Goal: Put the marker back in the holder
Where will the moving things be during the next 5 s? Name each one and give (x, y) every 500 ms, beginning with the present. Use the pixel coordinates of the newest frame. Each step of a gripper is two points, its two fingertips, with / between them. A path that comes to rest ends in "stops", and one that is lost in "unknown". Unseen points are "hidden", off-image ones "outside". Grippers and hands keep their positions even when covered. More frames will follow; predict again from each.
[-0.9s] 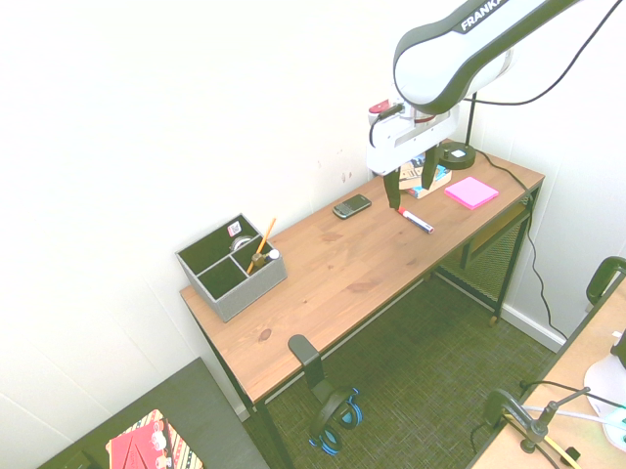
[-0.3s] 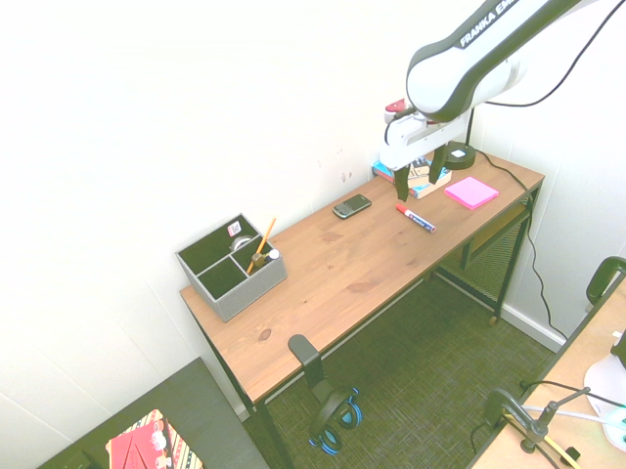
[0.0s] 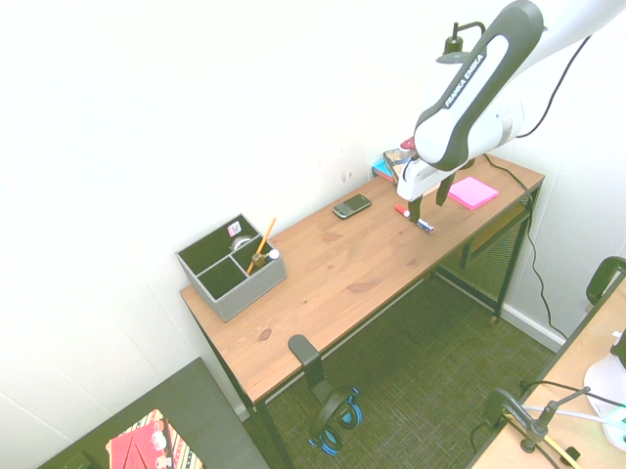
red-capped marker: (415, 218) (415, 218) (415, 218) (414, 219) (411, 222) (350, 220) (251, 217) (230, 251) (231, 267) (227, 284) (222, 291)
robot gripper: (415, 223)/(439, 205) (415, 227)/(439, 210) (417, 232)/(435, 219) (420, 233)/(430, 225) (419, 234)/(427, 228) (358, 227)/(366, 223) (252, 219)/(264, 217) (226, 253)/(237, 251) (226, 269)/(238, 267) (224, 274)/(240, 275) (222, 252)/(252, 257)

